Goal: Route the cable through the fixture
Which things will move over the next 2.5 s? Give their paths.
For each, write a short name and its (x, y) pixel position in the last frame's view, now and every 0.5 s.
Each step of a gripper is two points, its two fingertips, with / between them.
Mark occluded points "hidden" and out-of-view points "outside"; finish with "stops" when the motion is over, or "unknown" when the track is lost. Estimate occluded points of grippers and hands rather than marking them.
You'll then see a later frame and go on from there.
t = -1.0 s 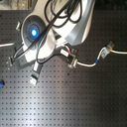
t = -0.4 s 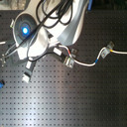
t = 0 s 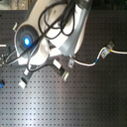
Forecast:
white cable: (67, 52) (66, 53) (65, 52) (67, 52) (68, 51) (68, 50)
robot's right gripper: (46, 55)/(47, 55) (42, 55)/(43, 55) (40, 53)/(41, 53) (43, 52)/(44, 52) (45, 48)/(46, 48) (47, 45)/(48, 45)

